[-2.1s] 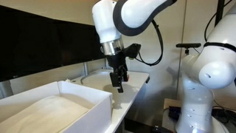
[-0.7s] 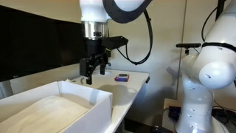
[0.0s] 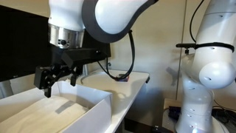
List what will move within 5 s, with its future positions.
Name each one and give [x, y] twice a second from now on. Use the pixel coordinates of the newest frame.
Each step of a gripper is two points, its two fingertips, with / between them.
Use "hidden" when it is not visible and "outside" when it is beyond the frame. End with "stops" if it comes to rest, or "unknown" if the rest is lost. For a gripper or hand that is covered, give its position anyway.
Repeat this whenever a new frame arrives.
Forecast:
white cloth: [50, 115] [50, 115] [50, 115] [50, 115] [50, 115] [50, 115] [50, 115] [48, 116] [46, 117] [42, 118] [33, 118]
gripper: [72, 85]/[49, 95] [71, 86]/[47, 95] [71, 89]/[48, 97] [66, 93]/[43, 101] [75, 91]/[54, 99] [78, 97]/[57, 106] [80, 105]/[59, 114] [73, 105]/[50, 114] [65, 109]/[45, 117] [53, 113]/[45, 117] [28, 108]/[22, 111]

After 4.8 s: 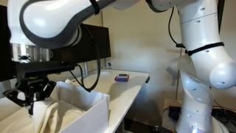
white cloth: [37, 118] [27, 117] [18, 114] [8, 106] [3, 99] [1, 87] [7, 70] [27, 54] [54, 49] [80, 54] [94, 67]
gripper: [39, 110]/[33, 113] [20, 108]/[12, 111] [8, 98]/[0, 101] outside outside outside outside [18, 26]/[11, 26] [52, 26]/[48, 26] [79, 36]/[77, 36] [91, 52]/[89, 53]

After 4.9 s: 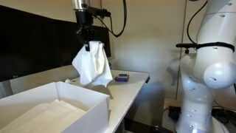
white cloth: [93, 65] [98, 74] [108, 84] [119, 94] [115, 95] [87, 82] [81, 81] [90, 84] [99, 87] [104, 88] [107, 88]
gripper: [90, 50]/[88, 50] [95, 63]/[93, 64] [107, 70]/[105, 71] [120, 81]/[118, 82] [116, 85]/[114, 86] [87, 71]/[85, 72] [79, 73]/[78, 74] [92, 80]/[91, 81] [102, 82]/[101, 83] [109, 81]/[108, 82] [113, 81]/[112, 81]

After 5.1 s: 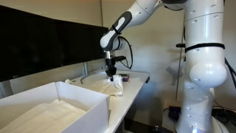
gripper: [113, 81]/[112, 81] [115, 80]/[112, 82] [114, 75]/[109, 78] [109, 76]/[104, 79] [121, 84]/[116, 87] [125, 85]/[120, 89] [120, 84]/[115, 87] [114, 76]/[109, 79] [115, 81]/[110, 85] [118, 85]/[114, 90] [121, 89]/[116, 94]

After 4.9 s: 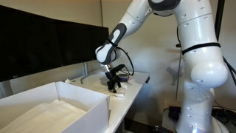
gripper: [120, 88]/[116, 94] [119, 89]/[115, 94] [104, 72]/[99, 77] [102, 73]/[96, 78] [108, 76]/[102, 82] [113, 78]/[108, 84] [118, 83]/[113, 89] [117, 83]/[113, 89] [114, 75]/[109, 80] [115, 80]/[110, 83] [113, 85]/[108, 89]

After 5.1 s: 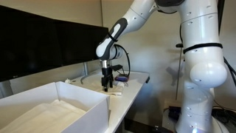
gripper: [111, 88]/[106, 92] [110, 90]/[105, 94] [103, 83]/[99, 88] [98, 70]/[93, 76] [101, 67]/[95, 73] [107, 69]/[101, 75] [114, 75]/[109, 81] [106, 84]/[100, 90] [108, 81]/[102, 87] [115, 79]/[109, 85] [118, 83]/[112, 89]

